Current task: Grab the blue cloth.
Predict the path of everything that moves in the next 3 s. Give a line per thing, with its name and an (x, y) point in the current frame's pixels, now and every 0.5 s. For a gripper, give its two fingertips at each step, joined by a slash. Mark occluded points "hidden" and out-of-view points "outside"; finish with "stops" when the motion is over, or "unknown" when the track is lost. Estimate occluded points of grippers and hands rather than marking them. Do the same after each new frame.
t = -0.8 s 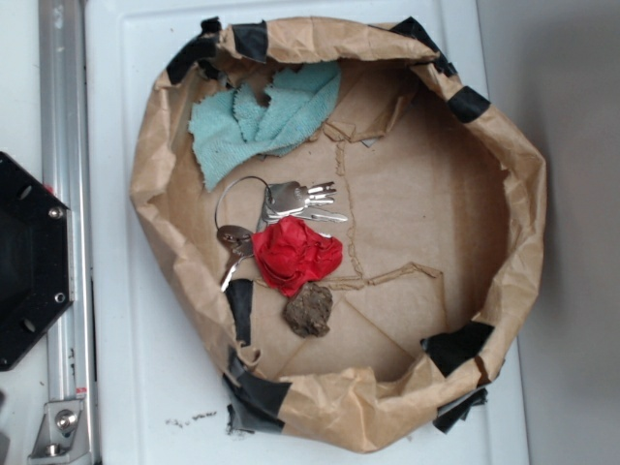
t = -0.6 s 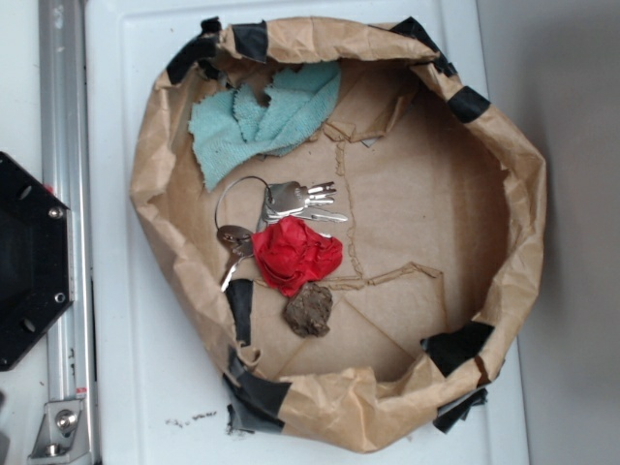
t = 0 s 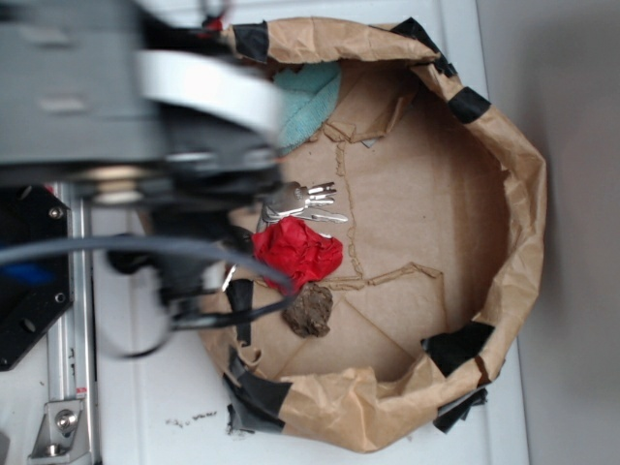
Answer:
black robot gripper: (189, 237)/(189, 145) (267, 211)/(268, 125) (258, 202)/(262, 122) (243, 179)/(258, 111) (231, 160)/(254, 102) (241, 160)/(261, 110) (247, 160)/(265, 114)

